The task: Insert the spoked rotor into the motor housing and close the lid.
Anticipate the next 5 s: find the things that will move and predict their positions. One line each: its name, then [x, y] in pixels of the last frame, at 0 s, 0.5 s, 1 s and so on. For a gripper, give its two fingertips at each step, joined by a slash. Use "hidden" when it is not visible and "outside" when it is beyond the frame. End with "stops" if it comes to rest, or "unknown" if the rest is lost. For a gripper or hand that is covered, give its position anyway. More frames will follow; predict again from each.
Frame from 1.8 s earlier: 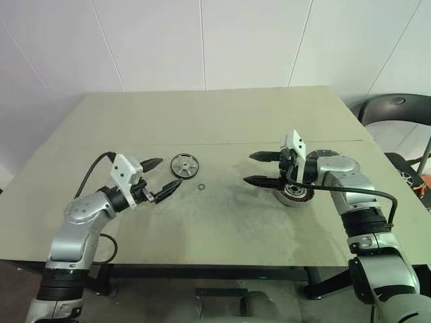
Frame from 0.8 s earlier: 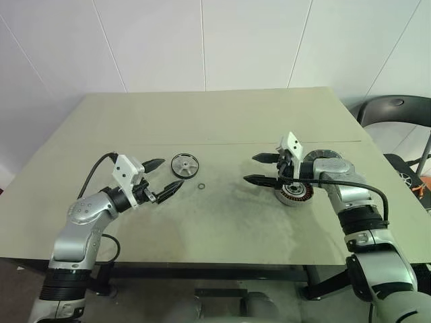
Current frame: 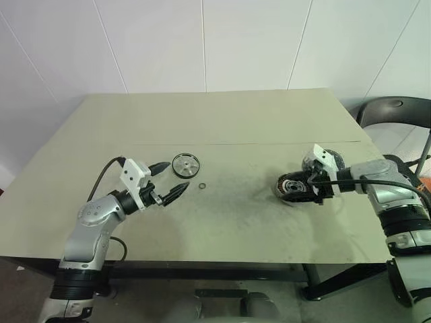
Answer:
motor housing with copper windings: [294, 191] [292, 191] [294, 192] [294, 192] [294, 192] [292, 192] [276, 192] [251, 191] [230, 189] stops
round grey lid with circuit board: [323, 165] [320, 167] [323, 169] [324, 168] [325, 168] [322, 168] [305, 168] [271, 163] [244, 160] stops
left gripper: [170, 163]/[190, 182] [172, 162]/[191, 181] [171, 164]/[191, 183] [171, 163]/[191, 182] [172, 161]/[191, 181] [172, 161]/[191, 181] [172, 159]/[191, 179] [168, 160]/[187, 180] [165, 162]/[184, 181] [179, 176]/[197, 193] [181, 177]/[199, 194]
right gripper: [286, 177]/[280, 197] [290, 185]/[284, 204] [290, 187]/[283, 208] [291, 185]/[285, 205] [293, 185]/[287, 205] [290, 188]/[284, 208] [276, 188]/[272, 203] [255, 185]/[251, 202] [237, 177]/[232, 196] [230, 155]/[223, 176] [230, 155]/[222, 176]

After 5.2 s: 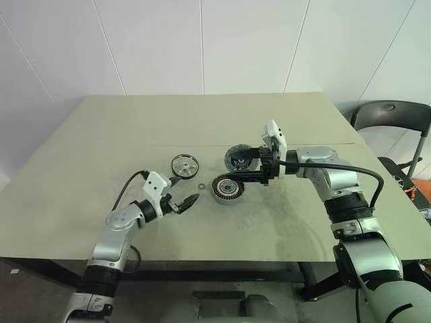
left gripper: [182, 178]/[199, 194] [183, 176]/[203, 190] [188, 176]/[207, 190] [199, 179]/[215, 195] [198, 180]/[207, 189] [200, 183]/[207, 188] [200, 183]/[210, 189] [201, 182]/[212, 191] [202, 184]/[211, 190] [204, 185]/[211, 190] [201, 183]/[214, 193]

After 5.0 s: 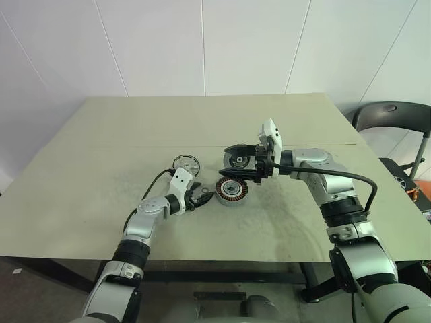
small metal ring: [205, 190] [205, 190] [205, 190] [206, 190] [211, 190] [224, 188] [231, 187] [231, 188] [230, 189] hidden hidden
left gripper: [201, 183]/[214, 193] [203, 185]/[215, 196] [203, 186]/[216, 196] [204, 187]/[209, 191] [209, 186]/[214, 191] [222, 185]/[225, 189] [228, 184]/[231, 188] [229, 186]/[231, 190] [229, 187]/[232, 192] [228, 177]/[238, 187] [228, 167]/[244, 182]
right gripper: [224, 150]/[218, 172] [224, 149]/[218, 171] [223, 149]/[217, 171] [223, 149]/[217, 171] [229, 149]/[223, 170] [245, 149]/[237, 168] [252, 149]/[243, 167] [251, 148]/[242, 166] [251, 148]/[242, 166] [247, 150]/[239, 168] [244, 153]/[237, 169]

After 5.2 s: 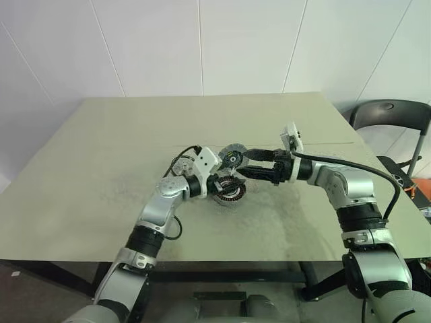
left gripper: [228, 164]/[246, 180] [205, 160]/[223, 174] [182, 153]/[201, 164] [182, 153]/[201, 164] [184, 153]/[202, 165] [185, 154]/[203, 166] [182, 155]/[200, 166] [179, 156]/[197, 167] stops
right gripper: [242, 153]/[236, 170] [228, 161]/[224, 171] [213, 171]/[211, 176] [224, 178]/[222, 182] [227, 182]/[225, 186] [237, 183]/[235, 187] [235, 175]/[233, 180] [226, 176]/[223, 181] [217, 179]/[215, 184] [220, 180]/[218, 185] [224, 180]/[222, 186]

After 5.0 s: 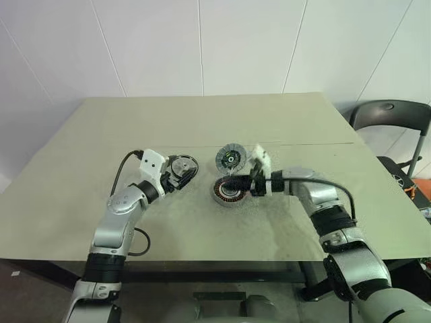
left gripper: [177, 156]/[196, 169] [159, 177]/[177, 177] [162, 181]/[176, 175] [179, 176]/[189, 170] [185, 174]/[195, 169] [186, 174]/[195, 169] [188, 174]/[199, 170] [191, 176]/[205, 173] [192, 176]/[209, 174] [189, 175]/[206, 174] [187, 175]/[203, 173]
right gripper: [224, 180]/[222, 186] [225, 155]/[224, 159] [225, 151]/[224, 156] [224, 151]/[222, 156] [223, 152]/[222, 157] [225, 172]/[223, 177] [226, 185]/[224, 190] [227, 184]/[225, 189] [227, 185]/[226, 190] [225, 186]/[224, 191] [222, 180]/[220, 184]

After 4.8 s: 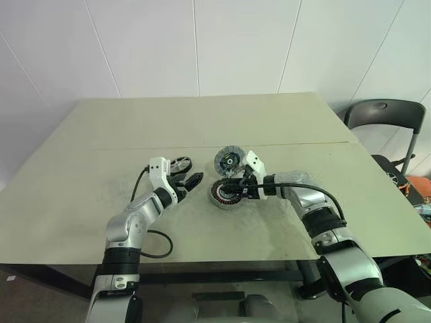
spoked rotor: [178, 167] [178, 167] [178, 167] [178, 167] [178, 167] [179, 167] [181, 166] [183, 166] [183, 163] [191, 165] [206, 177]
left gripper: [187, 175]/[203, 173] [187, 175]/[203, 173] [186, 176]/[202, 174] [185, 176]/[202, 175] [182, 179]/[196, 175] [174, 175]/[182, 169] [174, 168]/[179, 161] [178, 168]/[184, 162] [177, 166]/[181, 160] [185, 167]/[188, 161] [198, 180]/[201, 174]
right gripper: [222, 184]/[220, 188] [223, 174]/[221, 178] [225, 185]/[224, 189] [225, 182]/[224, 186] [225, 176]/[223, 180] [223, 166]/[221, 169] [223, 165]/[221, 168] [223, 164]/[221, 167] [226, 160]/[224, 163] [239, 155]/[238, 158] [259, 155]/[258, 158]

